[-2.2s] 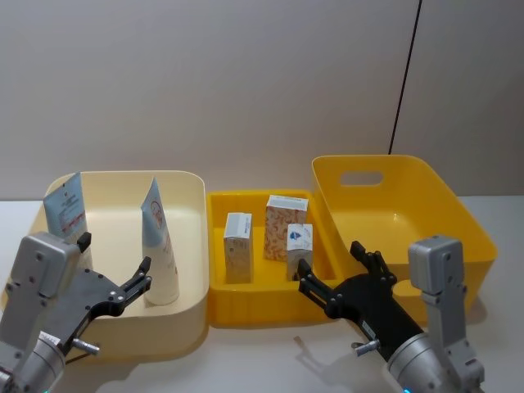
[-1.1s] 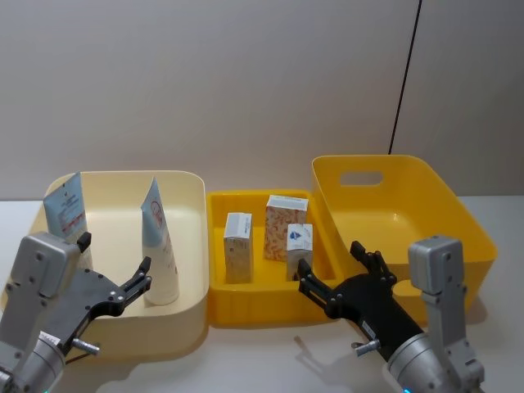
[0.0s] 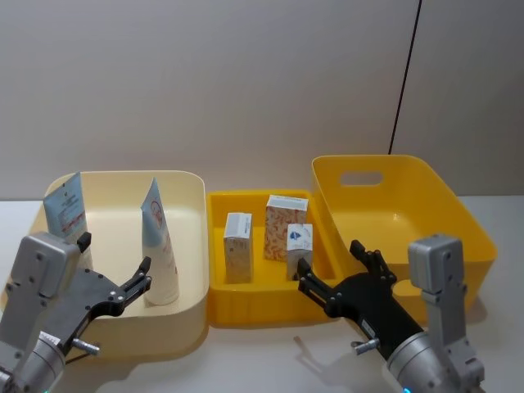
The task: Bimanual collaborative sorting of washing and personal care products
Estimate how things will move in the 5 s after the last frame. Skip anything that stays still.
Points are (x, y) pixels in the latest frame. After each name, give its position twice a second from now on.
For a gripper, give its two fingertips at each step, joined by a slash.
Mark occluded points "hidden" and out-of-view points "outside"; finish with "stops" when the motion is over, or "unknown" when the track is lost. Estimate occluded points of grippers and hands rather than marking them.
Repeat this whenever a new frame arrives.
right gripper: (301, 260)/(355, 242) (275, 252)/(329, 234) (244, 247)/(298, 232) (223, 246)/(279, 232) (246, 243)/(304, 231) (276, 241)/(335, 232) (273, 245)/(332, 236) (269, 249)/(327, 240) (264, 252)/(322, 244) (260, 256)/(316, 248) (265, 252)/(313, 246)

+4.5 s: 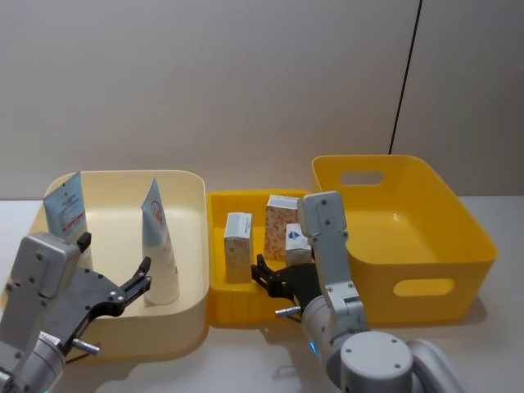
small white carton with blue logo: (298, 252) (296, 252) (294, 251) (292, 250) (291, 246) (306, 195) (327, 138) (403, 105) (422, 144) (389, 228) (391, 254)
right gripper: (260, 256)/(315, 248) (265, 251)/(313, 245) (271, 247)/(310, 243) (276, 244)/(308, 241) (277, 239)/(307, 236) (292, 187)/(324, 184) (311, 127)/(346, 125) (388, 91)/(424, 91) (413, 114)/(447, 114) (385, 158)/(423, 155) (358, 185)/(408, 181)

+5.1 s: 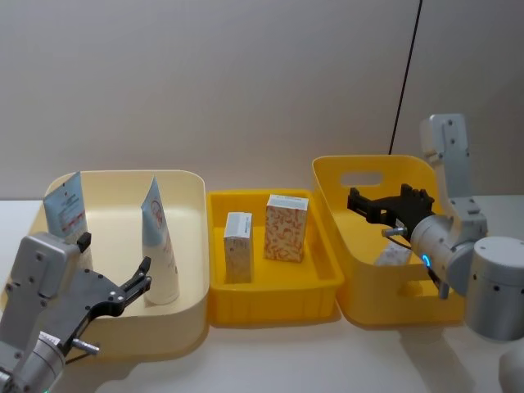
left gripper: (87, 235)/(147, 260) (87, 235)/(147, 260) (87, 235)/(147, 260) (87, 235)/(147, 260) (87, 235)/(147, 260) (87, 235)/(147, 260) (91, 234)/(150, 258) (96, 222)/(155, 244) (111, 214)/(168, 235) (126, 210)/(180, 230) (126, 217)/(179, 236)
right gripper: (353, 190)/(405, 186) (384, 178)/(438, 176) (431, 170)/(486, 170) (445, 168)/(502, 169) (449, 167)/(506, 168) stops

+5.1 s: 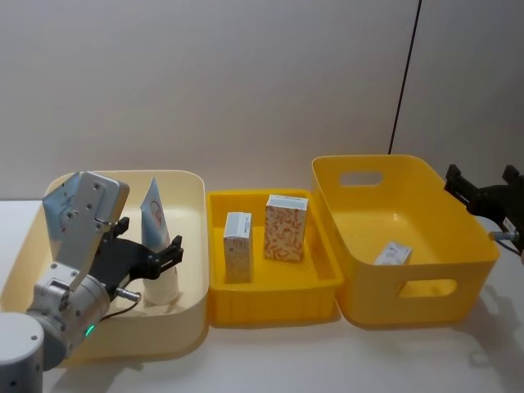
blue and white tube with red logo: (159, 246) (158, 246) (152, 243) (149, 242) (149, 242) (149, 242) (149, 242) (151, 236) (154, 227) (149, 215) (149, 186)
left gripper: (125, 219)/(178, 238) (127, 227)/(174, 242) (130, 233)/(166, 241) (133, 235)/(161, 240) (134, 236)/(161, 240) (134, 236)/(161, 240) (134, 236)/(161, 240) (137, 230)/(163, 235) (141, 221)/(166, 226) (138, 210)/(162, 215) (137, 182)/(162, 187)

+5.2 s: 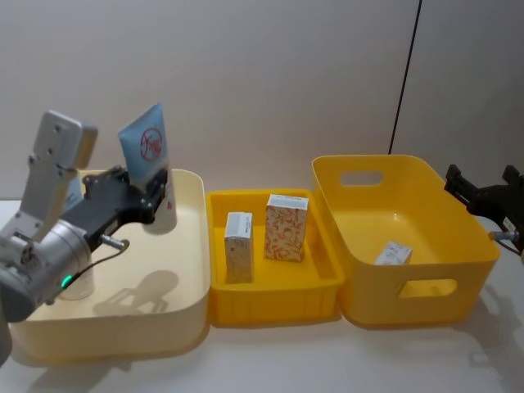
blue and white tube with red logo: (151, 170) (174, 118) (212, 101) (228, 100) (235, 98) (234, 99) (232, 103) (232, 109) (231, 115) (237, 118) (243, 121)
left gripper: (139, 167)/(164, 172) (165, 118)/(187, 124) (203, 102)/(228, 109) (218, 101)/(243, 108) (225, 99)/(249, 106) (225, 99)/(249, 106) (223, 102)/(248, 110) (223, 108)/(247, 116) (223, 114)/(246, 121) (228, 117)/(253, 124) (234, 119)/(258, 128)
right gripper: (452, 167)/(509, 168) (446, 162)/(503, 161) (410, 141)/(465, 135) (367, 130)/(417, 115) (327, 139)/(369, 109) (297, 161)/(333, 116) (278, 179)/(312, 127) (259, 189)/(297, 141) (241, 194)/(282, 151) (229, 191)/(272, 151) (228, 185)/(268, 150)

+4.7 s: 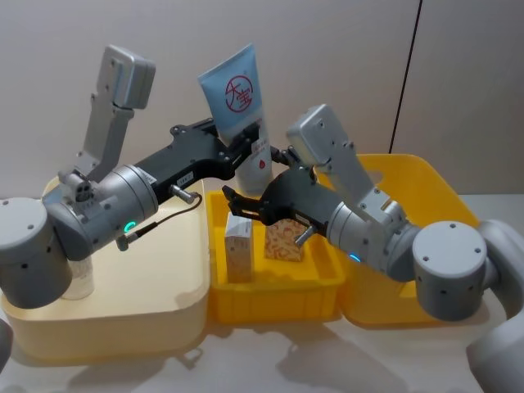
blue and white tube with red logo: (241, 120) (244, 122) (247, 124) (248, 123) (248, 123) (250, 124) (283, 122) (338, 115) (365, 131) (372, 164) (379, 197)
left gripper: (232, 118)/(256, 126) (236, 120)/(260, 129) (240, 123)/(264, 132) (237, 121)/(267, 135) (233, 119)/(271, 138) (230, 118)/(275, 141) stops
right gripper: (225, 189)/(269, 151) (230, 182)/(267, 150) (236, 175)/(265, 150) (236, 175)/(265, 150) (237, 174)/(265, 149) (239, 174)/(266, 150) (267, 167)/(299, 145) (317, 152)/(354, 135) (341, 151)/(380, 136) (346, 158)/(387, 145) (350, 166)/(395, 154)

